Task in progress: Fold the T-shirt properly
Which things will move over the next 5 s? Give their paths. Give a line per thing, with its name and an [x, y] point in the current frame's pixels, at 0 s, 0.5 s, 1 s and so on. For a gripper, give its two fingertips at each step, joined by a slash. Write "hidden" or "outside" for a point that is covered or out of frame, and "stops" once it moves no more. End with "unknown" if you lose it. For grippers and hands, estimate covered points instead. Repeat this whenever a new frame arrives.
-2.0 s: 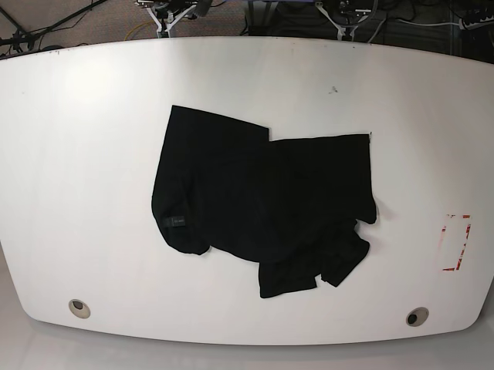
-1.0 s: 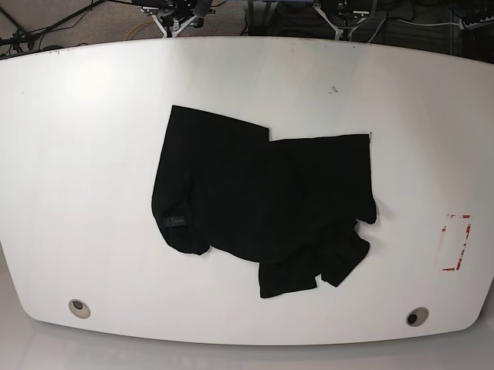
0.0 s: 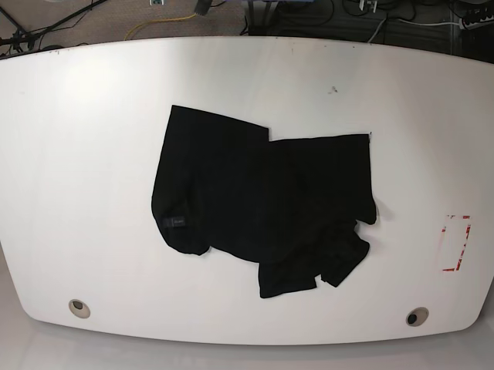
robot's left gripper: outside outside [397, 3]/outside [417, 24]/[397, 22] [419, 31]/[394, 30] [421, 44]/[393, 43] [419, 51]/[391, 51] [420, 65]/[392, 64] [418, 68]/[390, 67] [420, 84]/[391, 83] [429, 106]/[401, 106]
robot's right gripper: outside outside outside [157, 51]/[144, 52] [174, 97]/[156, 101] [196, 149]/[169, 155] [199, 175]/[175, 177] [201, 191]/[179, 192] [207, 195]/[196, 195] [208, 195]/[197, 195] [201, 193]/[200, 193]

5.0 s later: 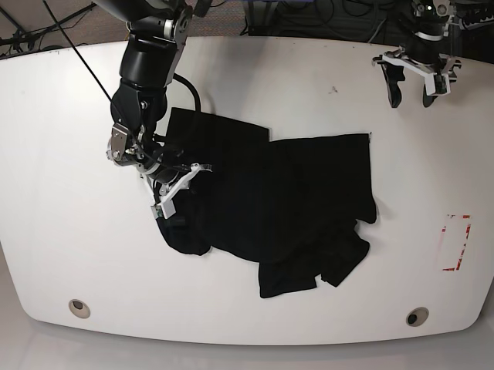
black T-shirt: [264, 197] [249, 194] [239, 189] [237, 188] [237, 184] [249, 173] [258, 163] [259, 160] stops
robot's left gripper: [429, 106]/[401, 106] [454, 151]/[426, 155] [430, 204]/[404, 210] [390, 234]/[368, 241] [352, 235]/[331, 243] [344, 229]/[342, 230] [392, 187]/[391, 187] [416, 165]/[391, 168] [438, 186]/[416, 191] [422, 203]/[401, 208] [413, 200]/[395, 204]
robot's right gripper: [201, 193]/[200, 193] [172, 196]/[170, 197] [151, 196]/[149, 196] [148, 196]/[146, 197] [148, 193]/[146, 194] [148, 190]/[146, 191] [141, 189]/[139, 190] [147, 188]/[145, 188] stops

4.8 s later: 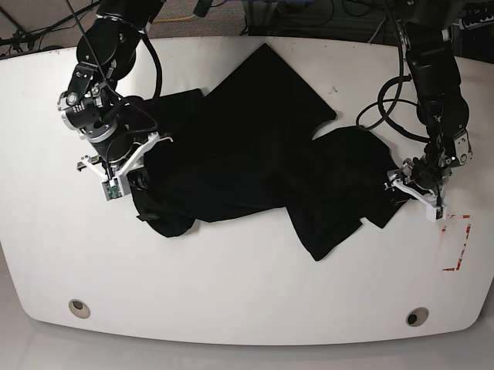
black T-shirt: [260, 156] [259, 156] [250, 170] [269, 214] [317, 283] [299, 296] [263, 239] [264, 202] [272, 180] [278, 171] [278, 171]
robot's left gripper: [415, 203]/[394, 207] [398, 198]/[397, 199] [415, 232]/[414, 232] [457, 287]/[456, 287] outside outside [484, 267]/[483, 267] [462, 176]/[461, 176] [465, 125]/[464, 125] [468, 121]/[467, 121] [468, 121]/[467, 121]
robot's right gripper: [147, 188]/[145, 188] [146, 183]/[144, 184] [135, 213]/[133, 213] [108, 294]/[106, 294] outside outside [79, 259]/[78, 259] [87, 167]/[86, 167] [97, 131]/[95, 131] [106, 133]/[83, 131] [121, 93]/[102, 90]

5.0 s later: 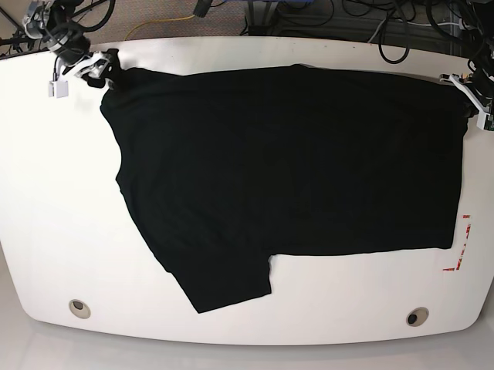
black T-shirt: [278, 171] [278, 171] [272, 164] [268, 158] [274, 159] [273, 158] [272, 157] [272, 156] [272, 156] [271, 158] [272, 171]
robot's left gripper: [468, 121]/[467, 121] [469, 126]/[468, 126] [469, 125]/[468, 125] [469, 132]/[468, 132] [472, 143]/[471, 143] [470, 141]/[469, 141] [465, 139]/[464, 138] [465, 139]/[464, 139] [465, 139]/[464, 139] [471, 158]/[470, 158] [479, 197]/[478, 197]
robot's right gripper: [121, 93]/[102, 90] [153, 89]/[135, 87] [144, 83]/[141, 83] [134, 73]/[127, 74] [141, 86]/[122, 91] [140, 57]/[119, 61] [129, 58]/[109, 58] [128, 59]/[111, 57] [141, 54]/[133, 53] [134, 58]/[133, 58] [120, 100]/[119, 101]

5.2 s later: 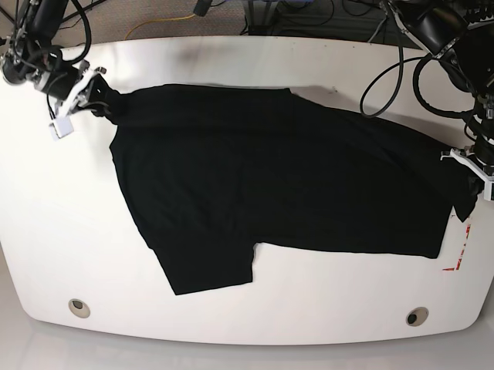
robot's left gripper: [476, 197]/[475, 197] [467, 184]/[466, 184] [471, 174]/[470, 174] [481, 170]/[457, 171] [477, 175]/[454, 174] [464, 175]/[441, 174] [462, 170]/[438, 170] stops
robot's right gripper: [124, 115]/[123, 116] [120, 136]/[119, 136] [118, 141]/[117, 142] [128, 138]/[102, 142] [150, 96]/[128, 100] [182, 98]/[158, 103] [189, 95]/[177, 98] [186, 101]/[186, 101] [177, 98]/[176, 98] [172, 126]/[172, 126] [163, 173]/[163, 173]

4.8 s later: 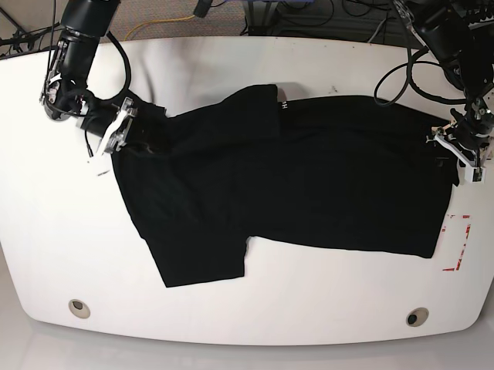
black T-shirt: [275, 178] [279, 187] [280, 195] [276, 195] [276, 195] [277, 195] [277, 195] [271, 186] [268, 173] [267, 168] [267, 168]
robot's left gripper: [463, 170]/[440, 170] [463, 169]/[440, 169] [463, 169]/[440, 169] [462, 169]/[439, 169] [447, 174]/[423, 171] [440, 163]/[418, 161] [441, 163]/[418, 160] [441, 163]/[418, 160] stops
robot's right gripper: [166, 155]/[166, 155] [160, 190]/[160, 190] [155, 212]/[153, 208] [119, 174]/[107, 171] [133, 145]/[112, 145] [121, 160]/[94, 164] [128, 161]/[110, 160] [122, 145]/[120, 146] [112, 121]/[110, 122] [123, 115]/[109, 122] [116, 128]/[90, 134]

